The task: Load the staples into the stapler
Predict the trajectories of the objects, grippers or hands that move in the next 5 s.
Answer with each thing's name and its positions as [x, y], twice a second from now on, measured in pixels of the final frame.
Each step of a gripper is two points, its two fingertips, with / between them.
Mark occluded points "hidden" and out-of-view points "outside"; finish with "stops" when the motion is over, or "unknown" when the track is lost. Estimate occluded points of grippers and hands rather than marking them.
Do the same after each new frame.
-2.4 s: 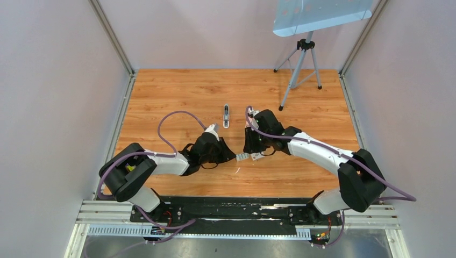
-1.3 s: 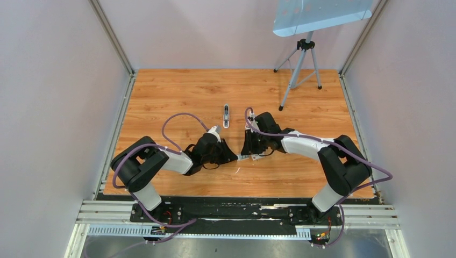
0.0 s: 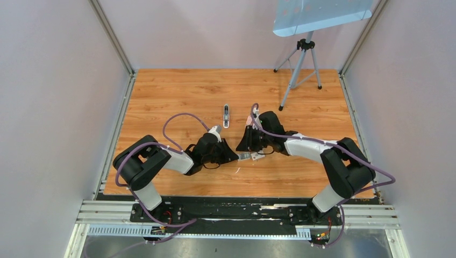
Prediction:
left gripper: [238, 159]/[239, 157] [237, 159]/[238, 157] [230, 153]/[231, 150] [218, 149]/[219, 146] [215, 150]/[217, 147] [215, 150]/[217, 147] [215, 150]/[216, 147] [214, 144]/[216, 142] [214, 136]/[216, 133] [214, 127]/[215, 125] [217, 123]/[219, 121]
right gripper: [236, 149]/[239, 150] [240, 149]/[243, 151] [240, 153]/[243, 154] [239, 157]/[243, 157] [241, 158]/[244, 158] [242, 158]/[245, 158] [241, 158]/[245, 158] [241, 153]/[244, 153] [240, 144]/[244, 144] [240, 136]/[243, 136] [239, 130]/[242, 130]

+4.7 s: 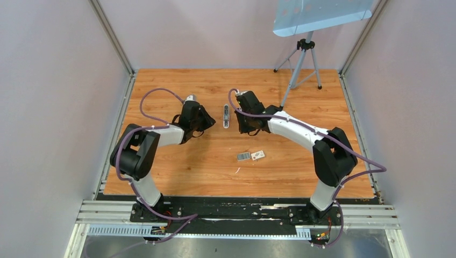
left gripper: [214, 124]/[215, 121] [219, 124]/[220, 122] [223, 125]/[224, 123] [216, 123]/[217, 121] [207, 121]/[193, 103] [201, 132]/[189, 113] [199, 137]/[189, 117] stops
right gripper: [240, 133]/[243, 133] [236, 127]/[239, 127] [230, 120]/[233, 121] [229, 117]/[232, 118] [226, 119]/[229, 120] [224, 121]/[227, 122] [223, 122]/[227, 123] [223, 124]/[227, 124] [223, 124]/[227, 124] [222, 125]/[226, 125] [221, 121]/[225, 121]

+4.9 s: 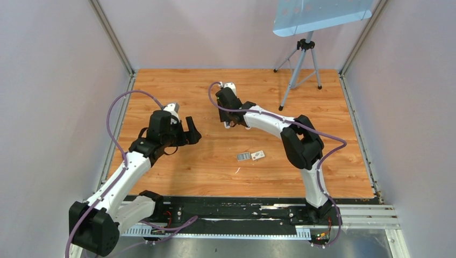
left gripper: [201, 136]/[190, 117] [203, 136]/[191, 117] [204, 136]/[192, 117] [204, 137]/[192, 117] [205, 137]/[192, 118] [207, 133]/[193, 113] [211, 125]/[196, 106] [224, 119]/[211, 103] [231, 123]/[225, 105] [229, 126]/[228, 109] [226, 130]/[227, 113]
right gripper: [221, 121]/[224, 121] [223, 120]/[227, 121] [224, 120]/[228, 120] [224, 120]/[228, 120] [225, 119]/[228, 120] [226, 115]/[229, 117] [227, 112]/[230, 114] [231, 105]/[235, 107] [237, 106]/[241, 108] [239, 108]/[243, 109] [239, 110]/[243, 112]

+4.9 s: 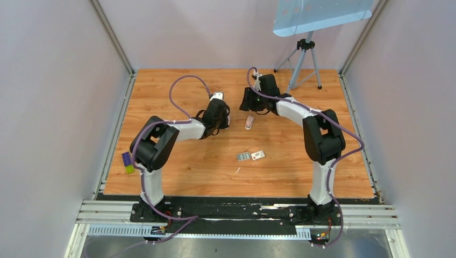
small grey-white stapler: [227, 118] [220, 131] [217, 138] [217, 139] [217, 139] hidden hidden hidden [214, 143] stops
left gripper: [228, 127]/[228, 110] [220, 142]/[223, 125] [216, 151]/[220, 134] [216, 154]/[220, 136] [215, 155]/[219, 137] [215, 155]/[219, 137] [216, 155]/[219, 138] [214, 149]/[210, 130] [212, 139]/[201, 120] [214, 139]/[203, 120] [214, 144]/[206, 131]
right gripper: [239, 109]/[244, 110] [237, 116]/[242, 118] [233, 121]/[237, 122] [226, 123]/[231, 123] [221, 125]/[225, 125] [218, 129]/[222, 130] [217, 136]/[222, 137] [218, 135]/[222, 135] [216, 132]/[220, 132] [214, 139]/[218, 140] [214, 141]/[218, 141]

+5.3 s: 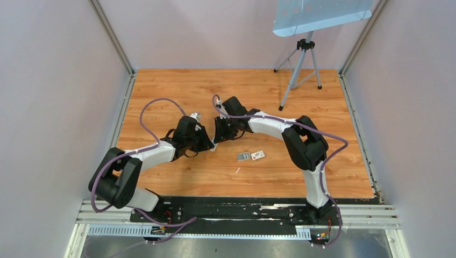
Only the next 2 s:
left gripper: [214, 147]/[209, 138] [214, 148]/[209, 139] [210, 117]/[199, 98] [197, 116]/[177, 105] [195, 130]/[174, 122]
right gripper: [214, 143]/[218, 142] [214, 144]/[218, 143] [221, 126]/[229, 126] [250, 131]/[257, 140] [266, 131]/[274, 146]

